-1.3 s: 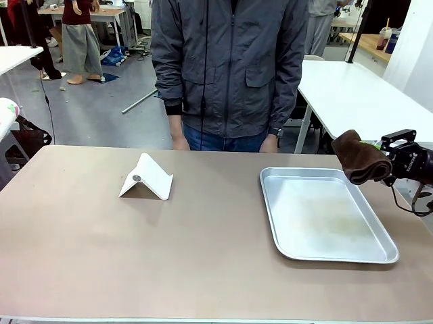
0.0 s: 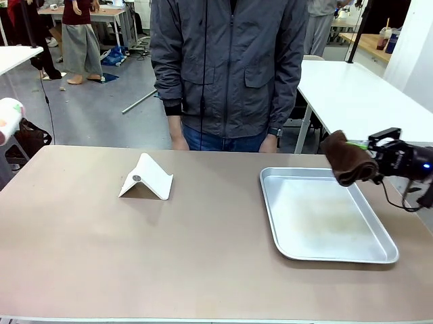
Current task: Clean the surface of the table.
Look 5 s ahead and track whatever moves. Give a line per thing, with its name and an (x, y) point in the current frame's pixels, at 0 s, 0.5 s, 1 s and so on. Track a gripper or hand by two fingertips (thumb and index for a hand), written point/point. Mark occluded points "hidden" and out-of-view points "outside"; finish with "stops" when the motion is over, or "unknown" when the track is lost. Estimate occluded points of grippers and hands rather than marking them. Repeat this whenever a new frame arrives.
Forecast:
lint roller with black handle: (3, 118) (60, 122) (114, 141) (134, 151) (139, 157) (146, 164) (150, 166) (152, 169) stops
folded brown towel: (347, 159) (273, 155) (237, 178) (230, 192) (230, 195) (229, 197) (226, 198) (224, 200) (225, 201) (228, 202) (232, 203)
hand on the right: (260, 157)/(265, 165) (260, 157)/(265, 165) (260, 156)/(264, 164) (258, 155)/(262, 163) (258, 154)/(262, 162) (258, 153)/(262, 161) (257, 153)/(261, 161) stops
robot's left gripper: outside (30, 105)/(29, 114) (102, 126)/(98, 131) (122, 140)/(117, 144) (122, 141)/(117, 145) (135, 148)/(129, 151) (140, 147)/(134, 150) (142, 152)/(136, 155) (147, 148)/(129, 157) (147, 147)/(129, 157) (139, 143)/(114, 155)
robot's right gripper: (343, 151)/(345, 146) (268, 148)/(267, 143) (227, 173)/(225, 168) (228, 187)/(225, 183) (228, 189)/(225, 185) (226, 191)/(223, 187) (223, 192)/(220, 188) (223, 193)/(221, 190) (227, 197)/(218, 187) (229, 199)/(217, 184) (239, 201)/(216, 181)

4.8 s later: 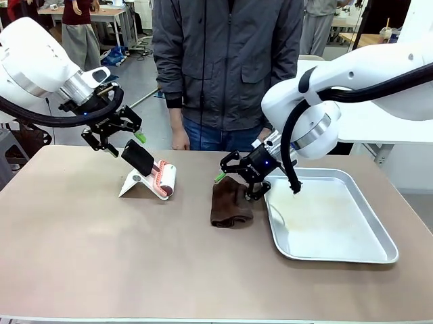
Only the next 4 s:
robot's left gripper: (145, 143)/(120, 156) (131, 140)/(105, 153) (115, 133)/(89, 148) (107, 137)/(90, 159) (51, 137)/(48, 169) (25, 141)/(26, 172) stops
robot's right gripper: (235, 201)/(216, 182) (242, 194)/(216, 178) (241, 179)/(214, 162) (233, 182)/(218, 151) (266, 199)/(264, 163) (307, 161)/(318, 127) stops

